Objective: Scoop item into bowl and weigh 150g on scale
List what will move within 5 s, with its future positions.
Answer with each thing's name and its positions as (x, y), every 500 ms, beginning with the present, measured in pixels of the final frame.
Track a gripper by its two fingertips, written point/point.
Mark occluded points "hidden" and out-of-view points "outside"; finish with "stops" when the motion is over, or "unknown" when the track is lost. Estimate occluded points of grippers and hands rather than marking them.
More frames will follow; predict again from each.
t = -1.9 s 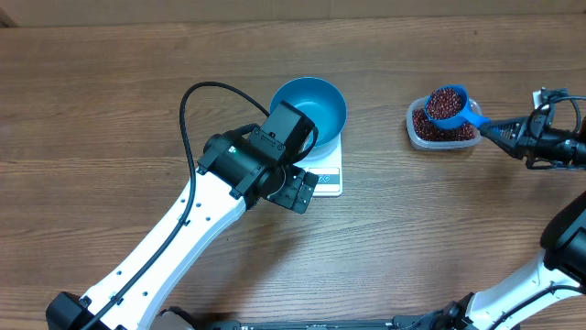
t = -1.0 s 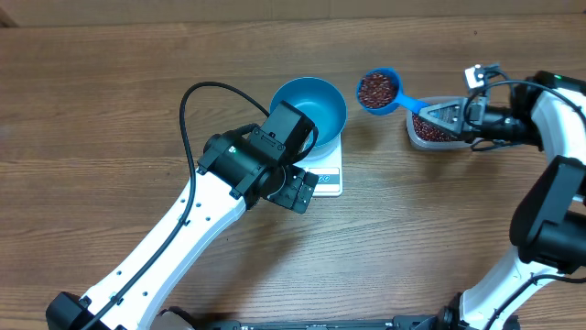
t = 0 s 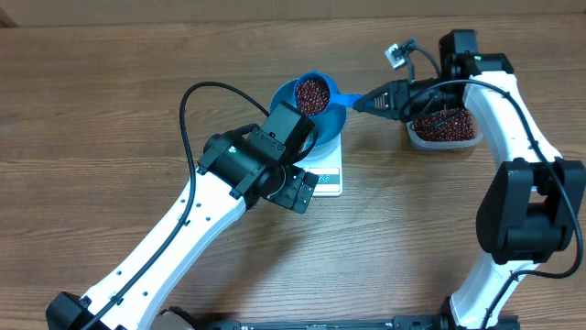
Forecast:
blue measuring scoop: (320, 94) (324, 101) (327, 108) (331, 115) (328, 115) (324, 115) (320, 112) (320, 105) (320, 104) (324, 102) (329, 103)
robot's right gripper: (357, 106)/(357, 106) (359, 108)/(359, 108) (358, 110)/(358, 110) (361, 102)/(361, 102) (350, 102)/(351, 102) (338, 102)/(339, 102) (341, 90)/(341, 90) (343, 78)/(343, 78) stops

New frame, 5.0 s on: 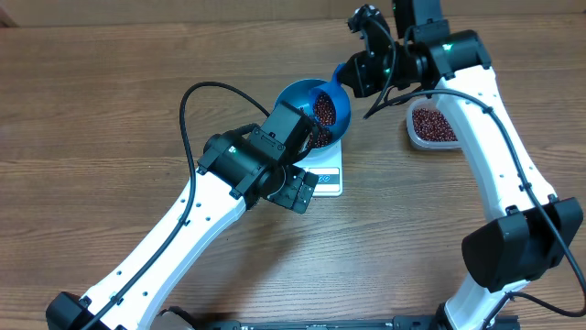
blue measuring scoop: (329, 103) (330, 104) (326, 105) (324, 106) (322, 107) (315, 107) (318, 108) (351, 109) (432, 102) (459, 102) (454, 112)
robot's right gripper: (342, 77)/(342, 77) (338, 79)/(338, 79) (330, 81)/(330, 81) (323, 84)/(323, 84) (322, 85)/(322, 85) (317, 89)/(317, 89) (320, 91)/(320, 91) (340, 69)/(340, 69) (467, 62)/(467, 62) (457, 74)/(457, 74) (453, 87)/(453, 87)

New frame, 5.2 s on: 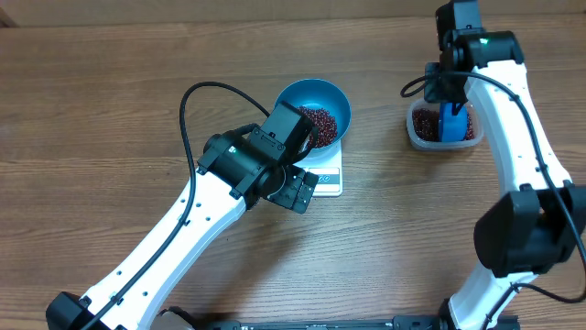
blue measuring scoop: (453, 118) (436, 120) (434, 120) (435, 120) (437, 121) (438, 121) (439, 120) (440, 119) (442, 119) (447, 118) (447, 109)
robot's right gripper: (450, 94)/(450, 94) (425, 98)/(425, 98) (422, 98)/(422, 98) (436, 97)/(436, 97) (442, 97)/(442, 97) (457, 104)/(457, 104) (451, 107)/(451, 107) (459, 108)/(459, 108) (464, 108)/(464, 108) (481, 110)/(481, 110) (492, 106)/(492, 106)

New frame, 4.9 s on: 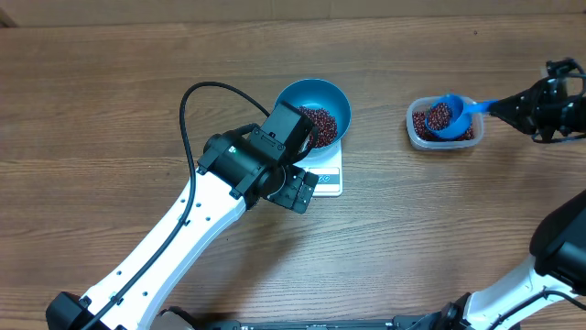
blue measuring scoop: (453, 115) (424, 89) (352, 77) (321, 80) (326, 87) (330, 95) (330, 99) (324, 101) stops
robot's right gripper: (491, 110)/(491, 110) (468, 90)/(468, 90) (386, 70)/(386, 70) (357, 71)/(357, 71) (351, 71)/(351, 71) (348, 76)/(348, 76) (342, 75)/(342, 75) (332, 77)/(332, 77) stops

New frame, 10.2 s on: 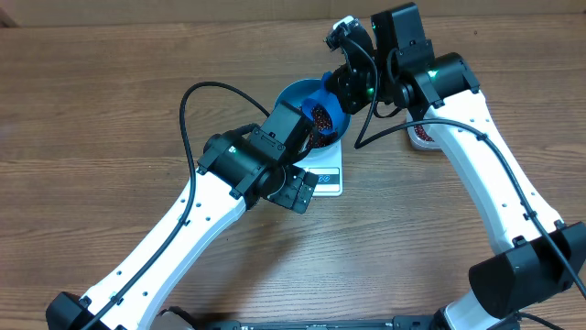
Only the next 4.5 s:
blue measuring scoop: (323, 108) (323, 109) (323, 109) (323, 110) (323, 110) (323, 110) (324, 111) (346, 104) (394, 95) (462, 101)
robot's right gripper: (331, 83)/(331, 83) (331, 84)/(331, 84) (331, 84)/(331, 84) (331, 85)/(331, 85) (332, 85)/(332, 85) (332, 85)/(332, 85) (331, 86)/(332, 86) (352, 78)/(352, 78) (432, 63)/(432, 63) (498, 80)/(498, 80)

